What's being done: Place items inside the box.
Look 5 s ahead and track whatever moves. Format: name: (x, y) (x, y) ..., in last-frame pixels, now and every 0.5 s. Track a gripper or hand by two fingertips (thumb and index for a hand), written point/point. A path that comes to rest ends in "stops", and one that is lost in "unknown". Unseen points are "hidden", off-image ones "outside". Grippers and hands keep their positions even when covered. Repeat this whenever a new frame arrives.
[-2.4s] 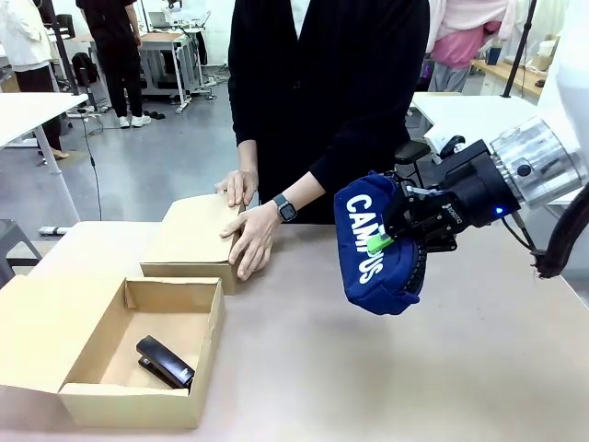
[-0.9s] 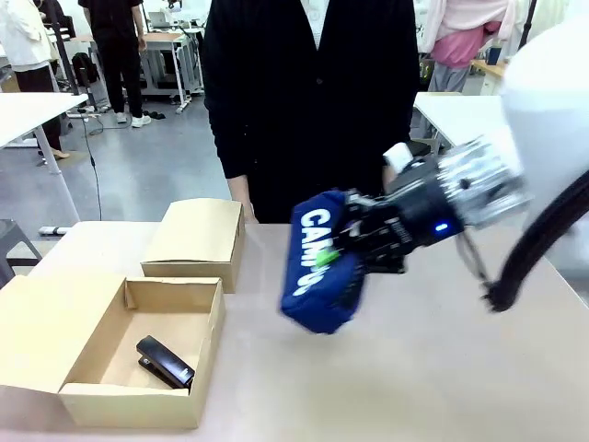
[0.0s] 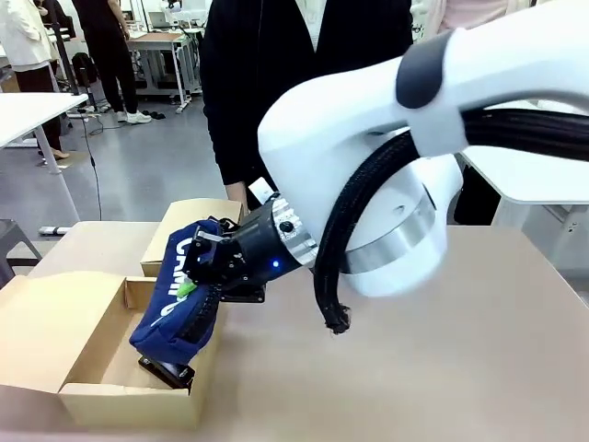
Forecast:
blue zippered pencil case: (179, 292) (165, 307) (150, 321) (129, 336) (132, 338) (133, 337) (132, 335) stops
hand on the left: (255, 234)/(248, 250) outside outside outside outside outside outside outside outside outside (284, 234)/(277, 249)
robot's right gripper: (180, 294)/(177, 292) (177, 298)/(174, 296) (159, 307)/(156, 306) (128, 329)/(124, 328) (135, 335)/(132, 334) (134, 340)/(131, 339) (153, 344)/(105, 326) (160, 335)/(111, 314) (177, 332)/(127, 307) (160, 298)/(111, 258) (260, 272)/(241, 207)

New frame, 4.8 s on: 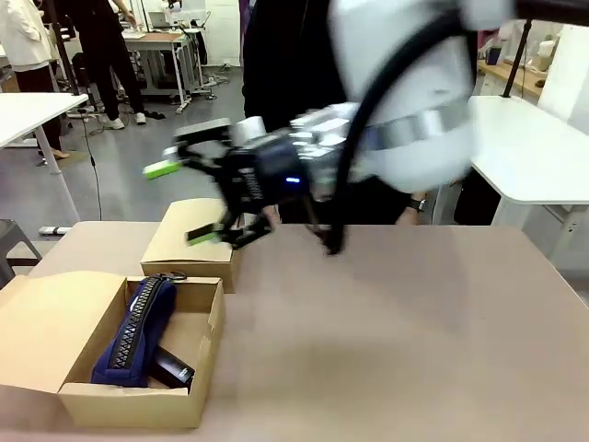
robot's right gripper: (188, 239)/(155, 175) (289, 310)/(270, 252) (302, 274)/(291, 212) (512, 231)/(542, 158) outside outside stops

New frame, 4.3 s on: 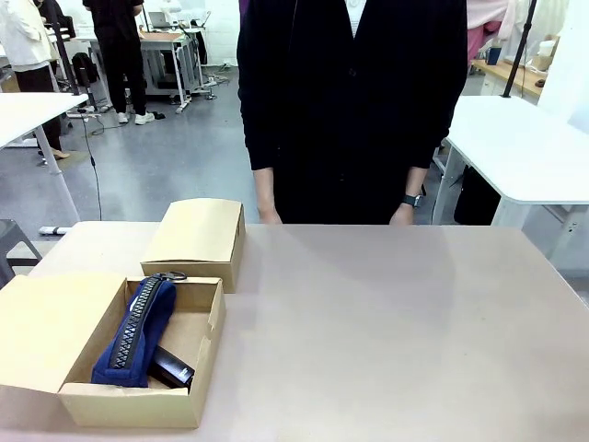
robot's left gripper: outside outside outside outside outside outside (3, 336)/(20, 296) (15, 332)/(35, 289) (20, 329)/(43, 284) (25, 303)/(49, 255) (17, 292)/(47, 239)

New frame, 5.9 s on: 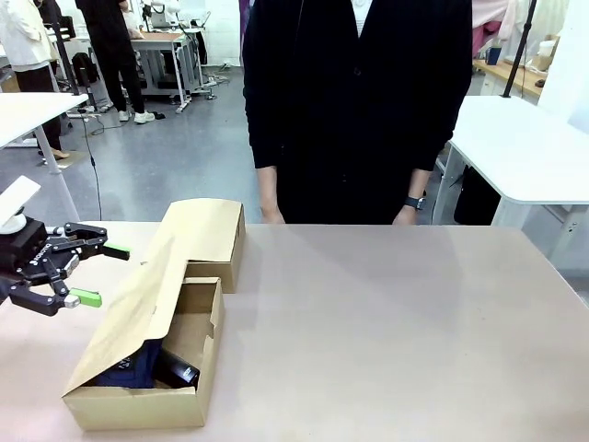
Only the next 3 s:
robot's left gripper: (97, 293)/(125, 248) (125, 286)/(146, 244) (157, 292)/(171, 253) (158, 304)/(172, 265) (157, 304)/(171, 265) (92, 257)/(119, 226) (47, 217)/(54, 222)

